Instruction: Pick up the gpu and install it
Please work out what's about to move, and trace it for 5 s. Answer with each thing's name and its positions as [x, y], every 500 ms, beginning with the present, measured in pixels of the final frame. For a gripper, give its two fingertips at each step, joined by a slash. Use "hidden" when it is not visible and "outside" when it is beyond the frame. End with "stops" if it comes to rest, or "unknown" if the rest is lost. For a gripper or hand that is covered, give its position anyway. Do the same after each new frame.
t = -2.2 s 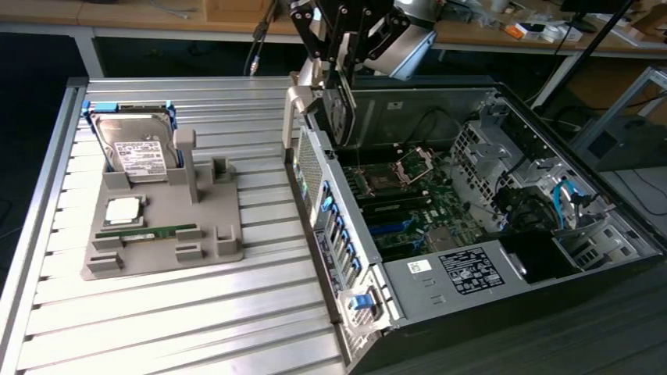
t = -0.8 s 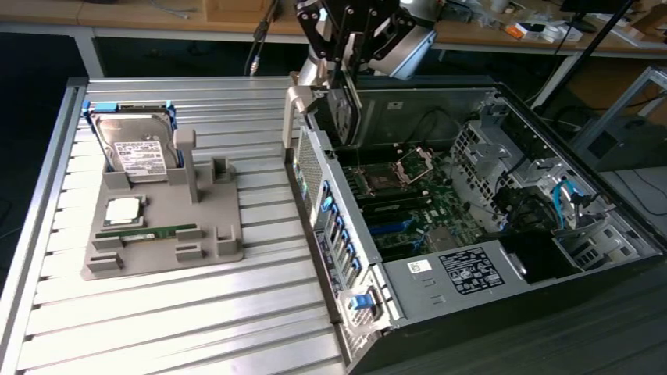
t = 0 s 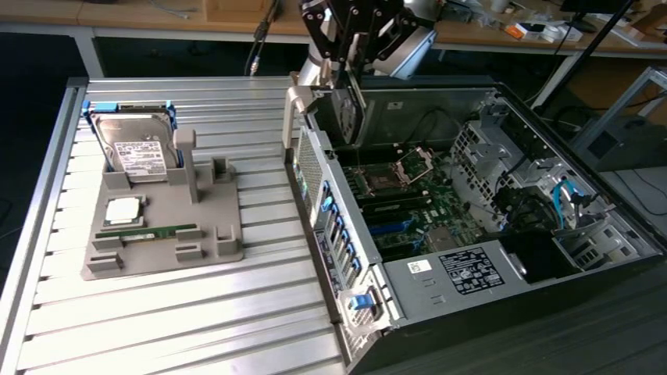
graphics card: [345, 101] [348, 101] [350, 101] [352, 101] [354, 101] [356, 101] [357, 101] [360, 101] [361, 101] stops
gripper: [355, 85]/[342, 85] [357, 85]/[344, 85] [359, 85]/[347, 85] [362, 85]/[349, 85] [364, 86]/[352, 85] [366, 86]/[353, 85] [367, 86]/[355, 85] [369, 86]/[356, 85] [370, 86]/[358, 85] stops

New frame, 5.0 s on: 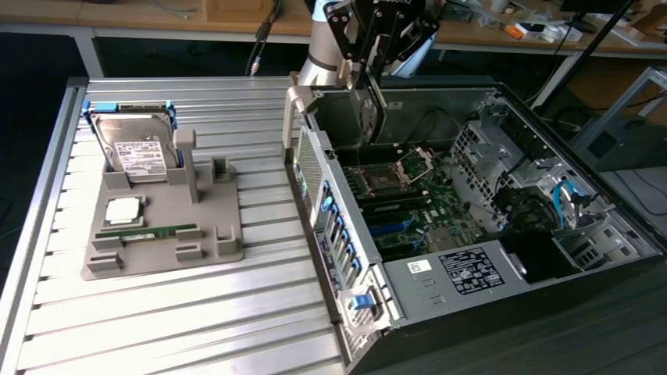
graphics card: [366, 101] [368, 101] [369, 101] [371, 101] [373, 101] [375, 101] [376, 101] [378, 101] stops
gripper: [374, 86]/[362, 86] [375, 86]/[363, 86] [377, 86]/[365, 86] [378, 86]/[366, 86] [380, 86]/[368, 86] [382, 86]/[370, 86] [383, 86]/[371, 86] [385, 86]/[373, 86] stops

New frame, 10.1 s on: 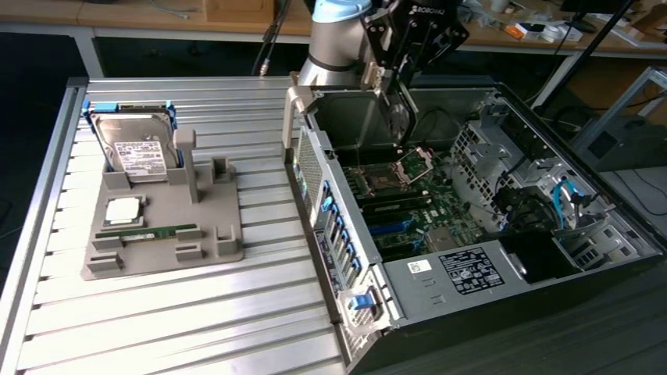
graphics card: [395, 104] [398, 105] [401, 106] [404, 107] [407, 107] [409, 107] [411, 107] [413, 108] [416, 108] stops
gripper: [403, 91]/[391, 91] [405, 92]/[394, 92] [408, 93]/[397, 93] [412, 93]/[401, 93] [415, 94]/[404, 94] [417, 95]/[406, 94] [419, 95]/[407, 95] [421, 96]/[410, 96] [423, 96]/[412, 96] stops

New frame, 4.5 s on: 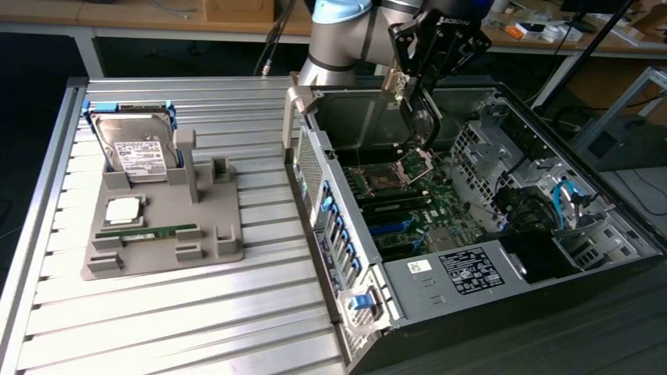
graphics card: [418, 108] [420, 109] [423, 109] [425, 109] [434, 110] [443, 111] [445, 112] [447, 113] stops
gripper: [425, 97]/[415, 97] [427, 97]/[417, 97] [430, 98]/[420, 98] [433, 98]/[423, 98] [441, 99]/[430, 99] [452, 101]/[442, 101] [455, 101]/[445, 102] [457, 102]/[447, 102] stops

